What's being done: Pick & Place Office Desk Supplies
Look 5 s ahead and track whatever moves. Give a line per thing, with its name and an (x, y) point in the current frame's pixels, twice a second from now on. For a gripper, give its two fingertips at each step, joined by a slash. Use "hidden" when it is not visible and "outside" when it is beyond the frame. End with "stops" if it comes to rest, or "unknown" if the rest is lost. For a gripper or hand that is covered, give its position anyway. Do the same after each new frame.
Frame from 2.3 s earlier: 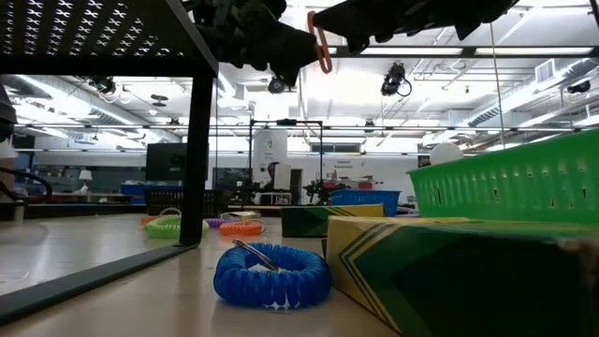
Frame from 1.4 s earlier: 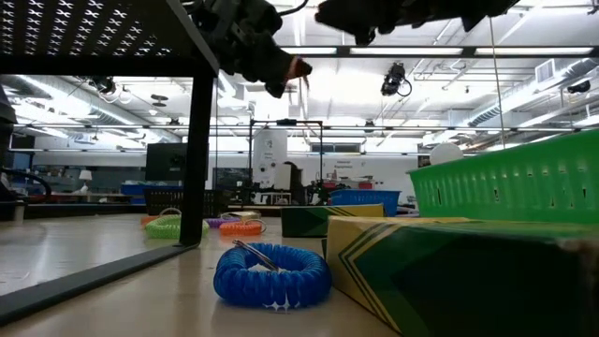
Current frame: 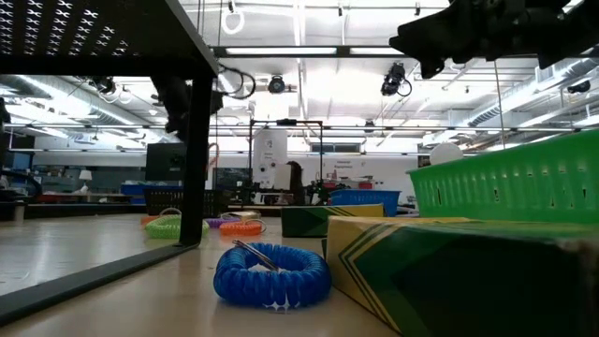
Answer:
left gripper: (203, 145)/(201, 148) (203, 162)/(198, 164) (211, 157)/(207, 161) (234, 117)/(235, 127) (254, 78)/(261, 93) (270, 40)/(282, 55) (284, 7)/(294, 19) (263, 0)/(272, 9) (219, 4)/(229, 20) (218, 37)/(232, 55) (228, 54)/(241, 73)
right gripper: (398, 28)/(389, 42) (398, 29)/(389, 43) (401, 45)/(393, 58) (407, 82)/(401, 93) (412, 127)/(409, 133) (407, 170)/(413, 171) (403, 170)/(410, 171) (398, 166)/(403, 169) (394, 165)/(400, 168) (403, 171)/(411, 174) (425, 199)/(436, 202)

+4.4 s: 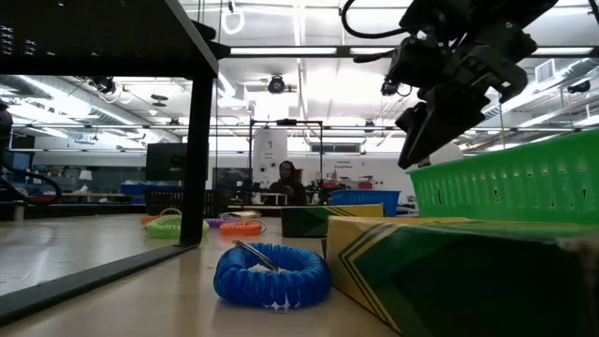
blue carabiner clip: hidden hidden hidden hidden (401, 214) (384, 181) (309, 128) (274, 93) (273, 83) (276, 90) (271, 94)
left gripper: (216, 33)/(230, 51) (226, 51)/(240, 71) (234, 65)/(245, 81) (235, 71)/(246, 86) (235, 72)/(245, 87) (234, 75)/(244, 90) (239, 67)/(246, 81) (252, 66)/(253, 82) (278, 63)/(272, 81) (281, 79)/(280, 87) (275, 92)/(274, 97)
right gripper: (398, 165)/(404, 168) (426, 194)/(436, 198) (424, 219)/(434, 222) (424, 222)/(429, 224) (399, 213)/(403, 214) (390, 172)/(396, 174) (315, 116)/(318, 120) (279, 81)/(282, 85) (278, 73)/(280, 78) stops

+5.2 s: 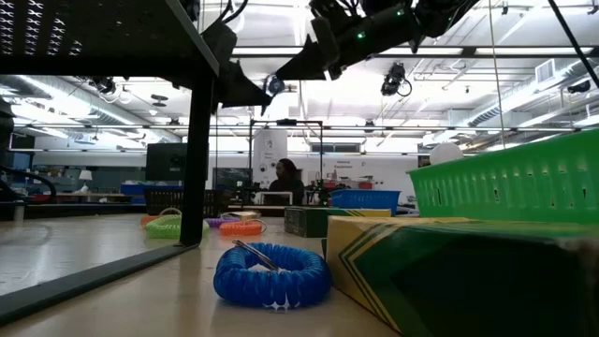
blue carabiner clip: (268, 95) (244, 109) hidden hidden hidden hidden hidden hidden hidden hidden hidden
left gripper: (271, 97)/(271, 102) (238, 113)/(237, 116) (205, 141)/(203, 144) (202, 169)/(200, 171) (203, 177)/(196, 182) (214, 160)/(205, 169) (228, 134)/(223, 146) (242, 108)/(241, 123) (244, 94)/(249, 110) (245, 80)/(257, 97) (243, 79)/(256, 98)
right gripper: (273, 74)/(277, 79) (275, 80)/(282, 90) (276, 80)/(282, 92) (277, 81)/(282, 92) (277, 81)/(282, 92) (281, 85)/(285, 96) (289, 94)/(289, 103) (296, 102)/(294, 110) (363, 151)/(371, 156) (431, 199)/(447, 201) (432, 216)/(449, 219)

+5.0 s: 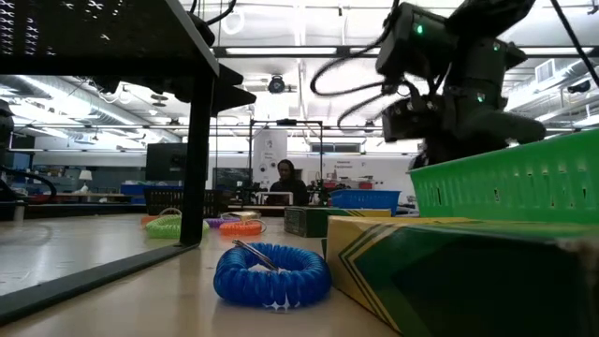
orange carabiner clip: hidden hidden hidden hidden hidden hidden hidden hidden (361, 134) (325, 99) (312, 86)
green plastic basket: (513, 195) (513, 195) (513, 195) (513, 195) (513, 195) (513, 195) (514, 180) (509, 174) (499, 197) stops
left gripper: (243, 79)/(256, 98) (243, 79)/(256, 99) (243, 80)/(256, 100) (243, 82)/(256, 102) (242, 84)/(255, 104) (242, 85)/(255, 104) (242, 85)/(255, 105) (242, 85)/(255, 105) (246, 73)/(258, 95) (269, 62)/(277, 88) (297, 61)/(297, 87)
right gripper: (432, 216)/(449, 219) (433, 219)/(442, 221) (429, 204)/(434, 206) (438, 196)/(448, 198) (453, 202)/(468, 203) (455, 212)/(466, 214) (454, 218)/(460, 220) (433, 204)/(438, 206) (375, 145)/(379, 148) (323, 91)/(326, 95) (313, 79)/(316, 83)

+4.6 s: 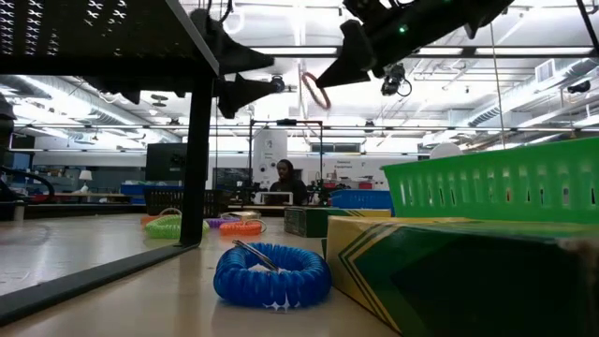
orange carabiner clip: (315, 91) (311, 85) (311, 84) (309, 86) (308, 88) (289, 106) (242, 124) hidden hidden hidden hidden
left gripper: (274, 61)/(282, 87) (302, 61)/(300, 87) (305, 69)/(300, 94) (304, 78)/(302, 87) (302, 86)/(302, 90) (289, 95)/(288, 100) (246, 110)/(245, 115) (207, 139)/(205, 142) (195, 171)/(192, 173) (200, 170)/(196, 174) (211, 147)/(205, 156)
right gripper: (314, 82)/(317, 87) (313, 78)/(315, 82) (310, 73)/(313, 78) (308, 66)/(311, 72) (307, 65)/(311, 72) (307, 75)/(316, 81) (308, 71)/(313, 82) (311, 68)/(310, 81) (312, 70)/(311, 83) (316, 83)/(316, 93) (322, 102)/(323, 110)

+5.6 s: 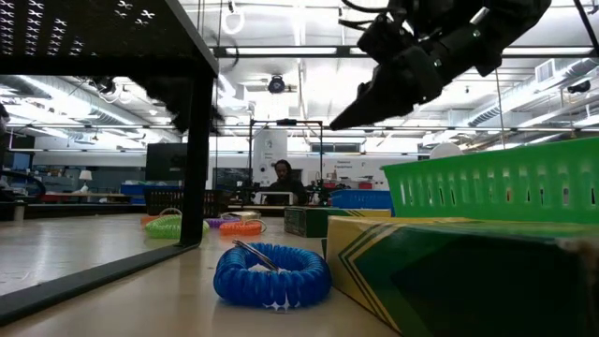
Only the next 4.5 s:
left gripper: (224, 120)/(215, 134) (210, 125)/(200, 132) (185, 160)/(175, 163) (169, 198)/(160, 200) (160, 216)/(151, 217) (158, 218)/(151, 218) (162, 212)/(157, 212) (176, 195)/(170, 196) (190, 178)/(182, 179) (198, 168)/(190, 169)
right gripper: (329, 125)/(332, 130) (332, 137)/(335, 142) (336, 146)/(339, 151) (340, 152)/(344, 157) (344, 156)/(348, 161) stops

